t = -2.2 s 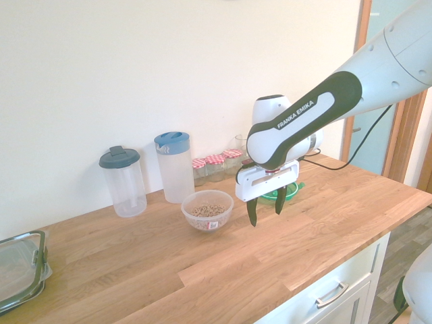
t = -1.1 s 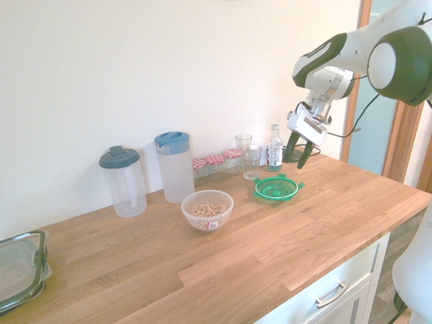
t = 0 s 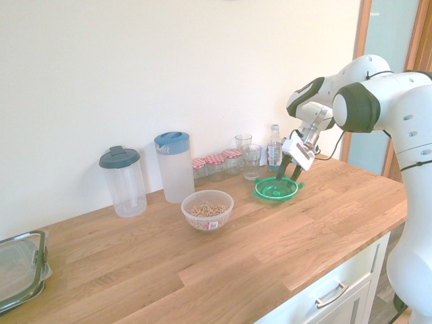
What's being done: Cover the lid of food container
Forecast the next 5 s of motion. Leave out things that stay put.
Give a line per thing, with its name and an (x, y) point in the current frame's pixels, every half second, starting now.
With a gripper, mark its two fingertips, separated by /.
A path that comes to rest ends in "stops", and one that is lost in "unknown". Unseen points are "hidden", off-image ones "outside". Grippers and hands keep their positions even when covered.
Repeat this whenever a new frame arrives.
green plastic lid: (277, 189) (277, 189) (276, 190) (275, 191) (277, 188) (288, 173) (296, 149) (288, 133) (280, 129) (254, 137) (230, 151)
robot gripper: (277, 181)/(290, 187) (276, 182)/(289, 188) (281, 187)/(291, 190) (283, 192)/(287, 194) (286, 190)/(289, 190) (297, 171)/(299, 171) (303, 144)/(306, 142) (293, 123)/(296, 120) (282, 117)/(284, 113) (251, 125)/(252, 121) (222, 141)/(222, 137)

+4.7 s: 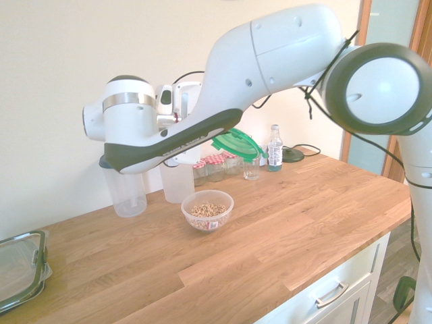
green plastic lid: (238, 144) (224, 157) (217, 170) (219, 177) (218, 182) (214, 186) hidden hidden hidden hidden (208, 196)
robot gripper: (230, 134)/(231, 130) (214, 148)/(215, 144) (206, 164)/(207, 160) (208, 170)/(209, 166) (207, 176)/(207, 172) (202, 182)/(203, 178) (200, 184)/(201, 180) (202, 182)/(202, 178) (198, 188)/(198, 184) (198, 193)/(195, 178) (194, 202)/(189, 173)

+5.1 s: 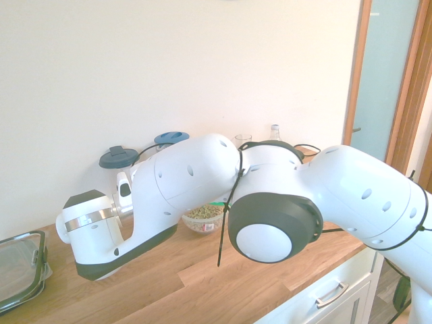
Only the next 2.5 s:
green plastic lid: (208, 196) (204, 201) (203, 205) stops
robot gripper: (194, 204)/(188, 172) (183, 210)/(180, 175) (173, 211)/(173, 178) (164, 188)/(176, 154) (161, 170)/(183, 147) (195, 162)/(220, 147)

